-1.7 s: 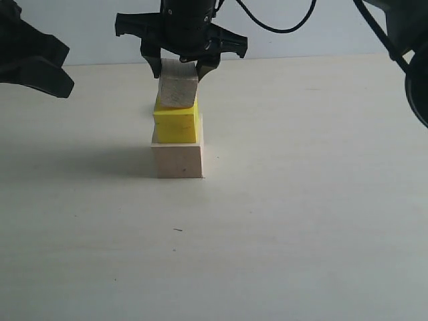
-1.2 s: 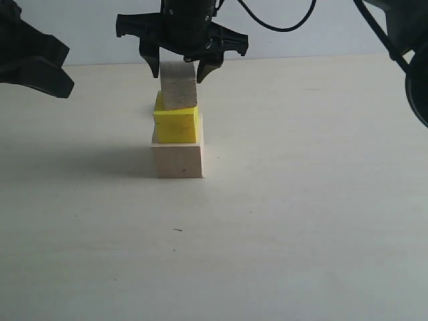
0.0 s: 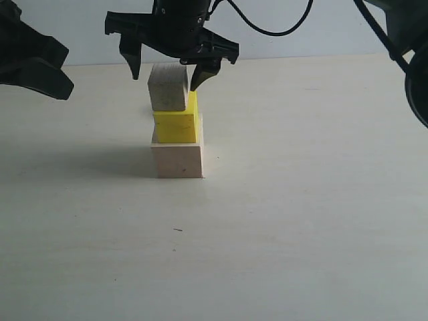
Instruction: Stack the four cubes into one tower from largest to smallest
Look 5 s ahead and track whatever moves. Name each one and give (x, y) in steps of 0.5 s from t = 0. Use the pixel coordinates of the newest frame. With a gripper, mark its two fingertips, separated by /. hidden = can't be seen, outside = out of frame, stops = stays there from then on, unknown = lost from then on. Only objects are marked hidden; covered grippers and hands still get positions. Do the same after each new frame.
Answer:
robot's right gripper: (138, 74)/(191, 86) (143, 73)/(195, 83) (145, 74)/(195, 82) (147, 74)/(197, 80) (148, 75)/(197, 79) (149, 75)/(197, 77) (149, 75)/(197, 77) (149, 76)/(197, 76) (147, 77)/(195, 77) (144, 60)/(194, 63) (169, 29)/(207, 29)

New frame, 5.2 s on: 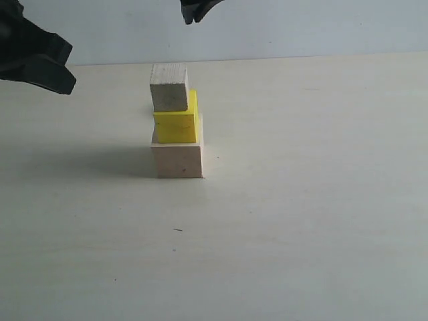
robot's left gripper: (71, 87)/(71, 87) (64, 61)/(64, 61) (82, 78)/(82, 78) (85, 84)/(86, 84) (79, 47)/(80, 46) stops
robot's right gripper: (188, 17)/(195, 16) outside outside (332, 58)/(332, 58) (238, 69)/(238, 69) (214, 84)/(214, 84) (206, 91)/(206, 91) (203, 95)/(203, 95) (197, 98)/(197, 98) (190, 95)/(190, 95) (187, 96)/(187, 96)

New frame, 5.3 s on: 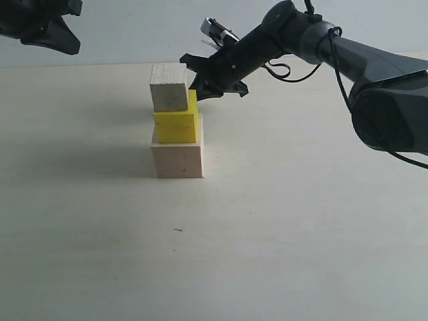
robot's left gripper: (77, 50)/(78, 49) (70, 51)/(70, 50) (74, 63)/(75, 62) (74, 62)/(75, 62) (74, 54)/(74, 54) (103, 65)/(108, 64) (143, 71)/(147, 69) (160, 81)/(160, 81) (177, 91)/(177, 91) (168, 100)/(168, 100) (152, 103)/(152, 103)
robot's right gripper: (188, 98)/(188, 98) (207, 92)/(207, 93) (194, 96)/(194, 96) (184, 106)/(184, 106) (204, 85)/(205, 85) (260, 41)/(260, 41) outside outside outside outside outside

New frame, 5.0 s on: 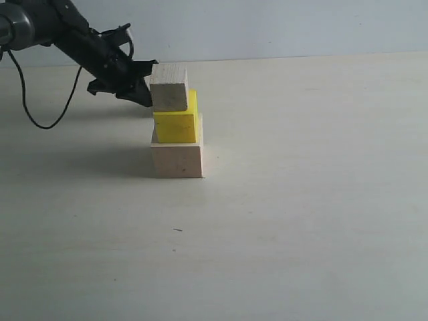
small wooden cube: hidden hidden (159, 103) (159, 103) (159, 102) (151, 103) (133, 106) stops
robot's left gripper: (152, 103)/(152, 103) (134, 69)/(135, 69) (163, 83)/(163, 83) (167, 78)/(167, 78) (164, 89)/(164, 89) (157, 94)/(157, 94) (120, 90)/(120, 90) (122, 78)/(123, 78) (117, 83)/(139, 85) (124, 92)/(144, 100) (126, 98)/(145, 107)

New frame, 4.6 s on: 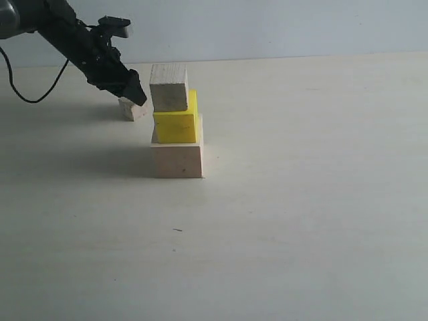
small wooden cube: (133, 106) (133, 106) (135, 107) (117, 113) (92, 118) (71, 117) (73, 130) (75, 144) (73, 161) (72, 177) (77, 181)
robot's left gripper: (124, 93)/(144, 102) (126, 101)/(145, 110) (130, 102)/(145, 108) (102, 109)/(118, 114) (70, 108)/(90, 110) (65, 113)/(86, 114) (64, 114)/(87, 112) (64, 141)/(92, 140) (59, 170)/(87, 169) (59, 177)/(87, 176) (60, 179)/(89, 178)
robot's right gripper: outside outside outside outside outside outside outside (392, 54)/(392, 54) (394, 49)/(394, 49) (393, 50)/(394, 50) (393, 53)/(393, 53)

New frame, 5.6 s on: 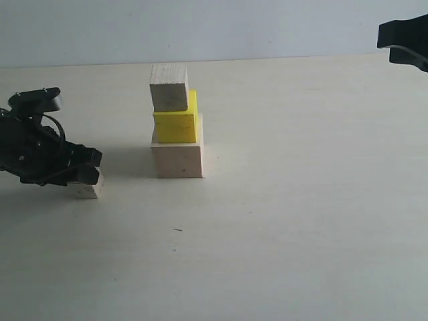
robot's left gripper: (70, 182)/(99, 181) (17, 159)/(65, 154) (52, 159)/(96, 160) (59, 176)/(101, 177) (68, 176)/(109, 176) (69, 176)/(110, 176) (70, 175)/(111, 175) (70, 175)/(111, 175) (71, 173)/(112, 173) (71, 179)/(111, 179) (79, 177)/(107, 177)

